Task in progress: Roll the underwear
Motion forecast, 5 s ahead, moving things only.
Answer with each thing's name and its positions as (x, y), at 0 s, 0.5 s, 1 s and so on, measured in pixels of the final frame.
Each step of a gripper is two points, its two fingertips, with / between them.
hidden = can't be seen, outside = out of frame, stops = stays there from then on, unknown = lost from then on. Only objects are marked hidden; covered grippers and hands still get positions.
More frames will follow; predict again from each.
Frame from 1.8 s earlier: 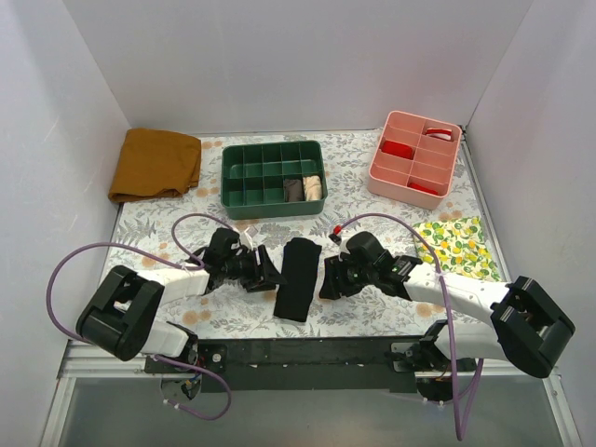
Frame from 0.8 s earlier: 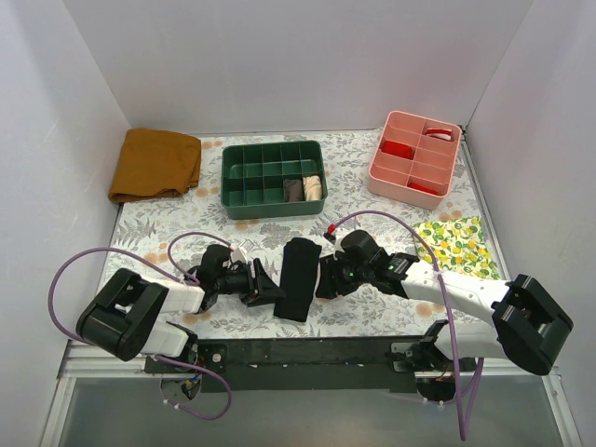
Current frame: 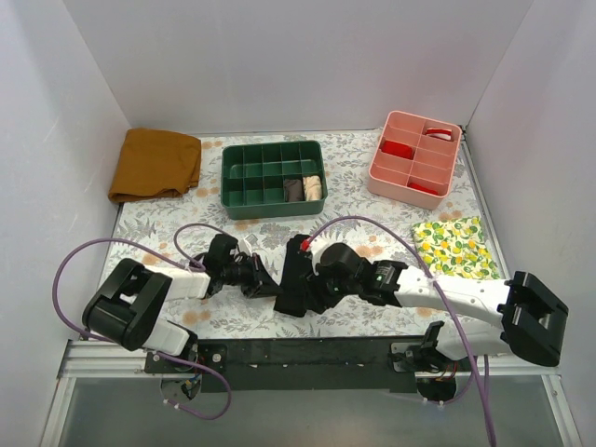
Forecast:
robot's right gripper: (304, 305)/(314, 295) (301, 310)/(310, 293) (294, 320)/(300, 299) (296, 318)/(300, 296) (288, 314)/(293, 294) (285, 309)/(288, 300) (283, 311)/(287, 300) (290, 310)/(299, 290) (289, 317)/(297, 296) (292, 321)/(298, 301) (290, 316)/(294, 299)

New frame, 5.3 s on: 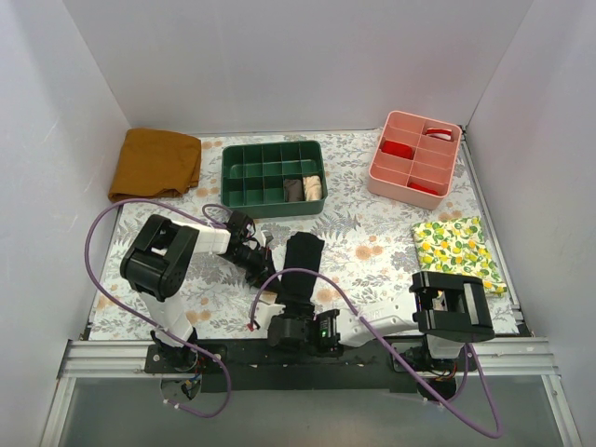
robot's left gripper: (281, 292)/(283, 291) (281, 293)/(283, 292) (277, 290)/(285, 285) (264, 278)/(280, 270) (255, 283)/(270, 274) (261, 284)/(273, 275) (268, 284)/(281, 277) (263, 281)/(277, 275) (266, 285)/(280, 279) stops
robot's right gripper: (291, 311)/(295, 300) (292, 307)/(293, 305) (291, 306)/(291, 304) (289, 305)/(290, 303) (289, 300)/(290, 299) (289, 288)/(289, 287) (288, 290)/(289, 289) (289, 292)/(290, 292) (288, 289)/(288, 289) stops

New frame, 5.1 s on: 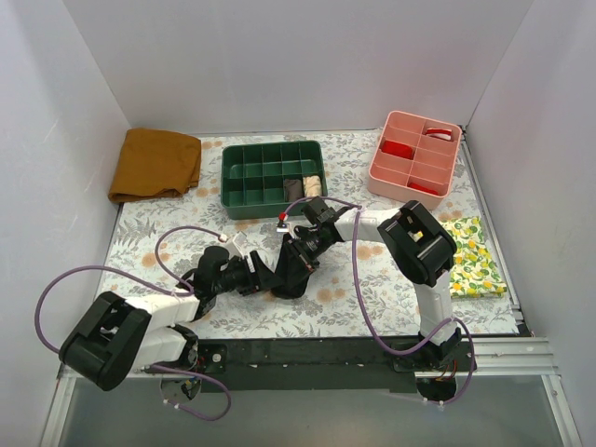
black folded underwear: (294, 267) (294, 267) (297, 266) (299, 266) (305, 264) (306, 265) (307, 266) (308, 266) (309, 270) (308, 275) (307, 281)
robot's left gripper: (271, 284)/(283, 280) (277, 281)/(283, 278) (282, 278)/(284, 278) (283, 278)/(285, 277) (284, 279)/(286, 278) (286, 280)/(288, 279) (287, 280)/(289, 279) (287, 281)/(289, 280) (287, 281)/(289, 280) (281, 276)/(294, 270) (275, 271)/(290, 264)
robot's right gripper: (287, 286)/(288, 286) (287, 287)/(288, 287) (287, 286)/(289, 285) (282, 278)/(289, 269) (294, 290)/(303, 275) (294, 286)/(303, 270) (291, 292)/(300, 273) (294, 293)/(304, 274) (298, 286)/(298, 286) (301, 290)/(301, 290) (301, 294)/(301, 294)

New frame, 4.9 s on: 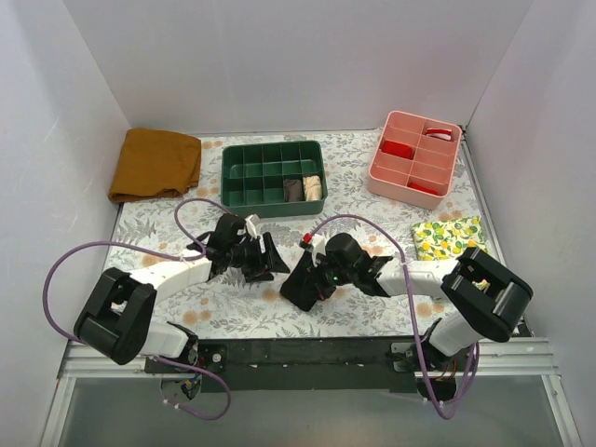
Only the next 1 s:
robot's left gripper: (274, 277)/(289, 270) (276, 282)/(290, 277) (277, 288)/(290, 284)

